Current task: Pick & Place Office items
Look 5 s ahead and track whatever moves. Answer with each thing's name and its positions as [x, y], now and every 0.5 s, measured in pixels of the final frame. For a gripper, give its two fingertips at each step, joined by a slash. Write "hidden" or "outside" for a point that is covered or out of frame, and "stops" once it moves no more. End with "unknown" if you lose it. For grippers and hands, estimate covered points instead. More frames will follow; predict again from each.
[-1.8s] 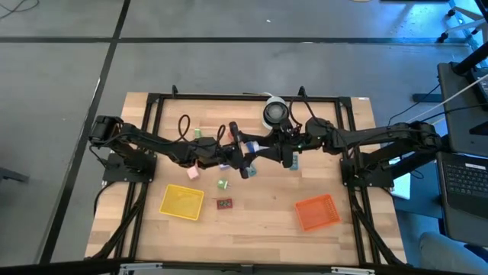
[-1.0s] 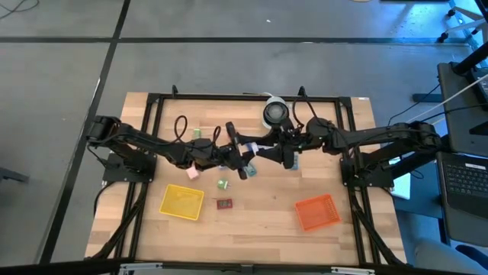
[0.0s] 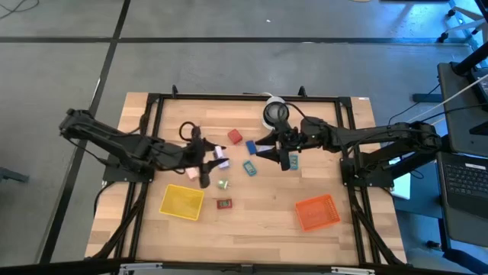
white rectangular eraser: [219, 152] [205, 166] [194, 181] hidden hidden hidden hidden hidden hidden hidden [188, 190]
yellow plastic basket: [181, 202] [181, 202] [181, 202] [181, 203] [181, 206] [180, 210] [180, 211] [180, 209] [182, 204] [184, 198] [186, 191]
robot's left gripper: [226, 149]/[228, 158] [211, 166]/[213, 173] [195, 181]/[198, 188] [192, 189]/[195, 195] [195, 197]/[197, 203] [188, 208]/[189, 215] [187, 209]/[188, 216] [187, 202]/[189, 210] [187, 195]/[190, 204] [189, 180]/[193, 190] [204, 159]/[208, 170]
robot's right gripper: [256, 154]/[255, 144] [257, 158]/[256, 147] [257, 160]/[256, 149] [259, 165]/[258, 155] [259, 164]/[259, 154] [259, 168]/[259, 157] [260, 172]/[259, 161] [259, 170]/[259, 159] [260, 169]/[261, 158] [261, 161]/[265, 151] [272, 144]/[278, 135]

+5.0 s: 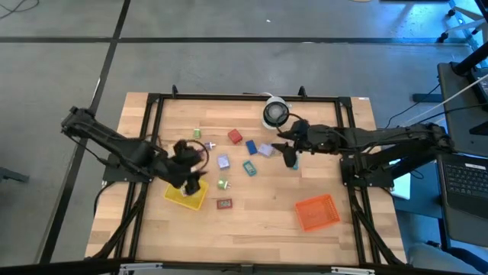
robot's left gripper: [204, 159]/[208, 170] [204, 123]/[211, 134] [202, 114]/[210, 124] [202, 111]/[210, 121] [202, 111]/[210, 121] [196, 108]/[205, 118] [192, 109]/[201, 118] stops
robot's right gripper: [272, 144]/[278, 135] [293, 143]/[304, 136] [291, 154]/[303, 148] [293, 154]/[304, 148] [292, 154]/[303, 147] [292, 154]/[304, 150] [291, 154]/[304, 151] [289, 158]/[302, 157] [287, 161]/[300, 159] [287, 165]/[299, 163] [287, 170]/[300, 169]

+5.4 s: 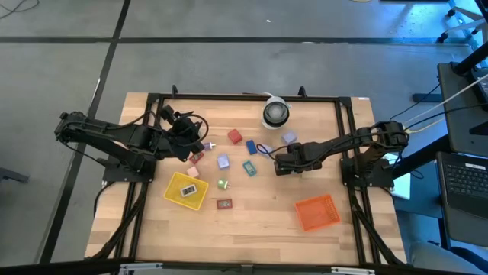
robot's left gripper: [193, 112]/[201, 121] [194, 113]/[202, 122] [194, 113]/[202, 123] [195, 114]/[203, 124] [196, 115]/[203, 125] [214, 131]/[218, 142] [233, 144]/[235, 151] [247, 148]/[248, 153] [251, 154]/[251, 159] [256, 160]/[256, 165] [256, 152]/[257, 157]
robot's right gripper: [288, 169]/[299, 168] [289, 168]/[298, 167] [287, 166]/[298, 165] [288, 162]/[296, 160] [289, 163]/[295, 161] [283, 160]/[289, 157] [271, 160]/[276, 155] [267, 163]/[272, 157] [263, 166]/[268, 159] [261, 165]/[265, 158] [260, 167]/[264, 160]

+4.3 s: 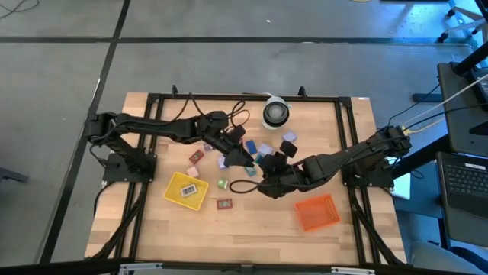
teal rectangular eraser: [261, 160] [259, 161] [257, 161] [255, 161] [255, 161] [255, 160] [242, 156] [211, 150] [193, 163] [190, 181] [189, 190]
robot's left gripper: [254, 161]/[254, 165] [256, 154]/[257, 158] [257, 156]/[257, 161] [257, 158]/[258, 163] [258, 160]/[258, 162] [258, 162]/[258, 163] [246, 149]/[246, 151] [208, 147]/[209, 150] [189, 158]/[190, 161] [190, 184]/[190, 187] [190, 187]/[190, 190]
robot's right gripper: [261, 165]/[265, 158] [260, 167]/[263, 160] [259, 166]/[263, 159] [255, 165]/[258, 158] [255, 164]/[258, 157] [253, 166]/[257, 156] [251, 165]/[257, 151] [256, 148]/[265, 136] [267, 146]/[276, 134] [272, 147]/[282, 135] [272, 152]/[281, 140]

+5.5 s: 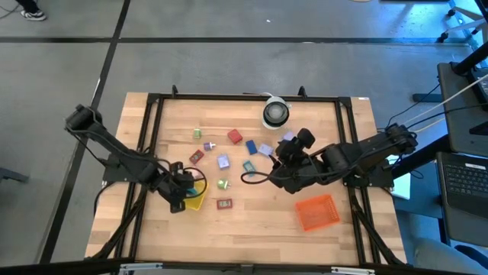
robot's left gripper: [190, 188]/[190, 191] [191, 184]/[192, 190] [191, 183]/[192, 193] [205, 174]/[204, 185] [220, 174]/[217, 185] [222, 177]/[219, 188] [223, 177]/[220, 187] [224, 180]/[220, 190] stops
robot's right gripper: [270, 155]/[279, 143] [269, 156]/[278, 144] [269, 157]/[278, 144] [269, 156]/[278, 144] [272, 159]/[280, 147] [272, 159]/[280, 147] [272, 160]/[280, 148] [273, 162]/[281, 150] [275, 160]/[285, 151] [281, 153]/[289, 146] [276, 158]/[281, 148]

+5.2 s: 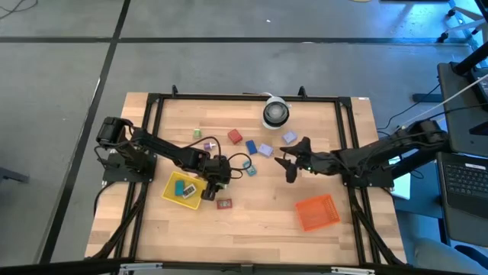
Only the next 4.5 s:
green and white sharpener: [223, 184] [223, 185] [242, 181] [249, 178] [255, 175] [255, 176] [255, 177] [256, 177] [263, 173] [278, 169]
robot's left gripper: [225, 180]/[222, 188] [226, 183]/[224, 189] [247, 180]/[244, 186] [256, 171]/[253, 175] [258, 174]/[254, 177] [257, 175]/[253, 178] [256, 176]/[252, 179] [257, 172]/[252, 177] [258, 164]/[253, 169] [258, 153]/[253, 160]
robot's right gripper: [274, 158]/[280, 149] [273, 160]/[278, 150] [271, 169]/[272, 156] [269, 177]/[269, 163] [259, 181]/[258, 168] [255, 181]/[254, 169] [255, 182]/[254, 174] [256, 182]/[254, 174] [264, 176]/[263, 168] [280, 175]/[279, 166]

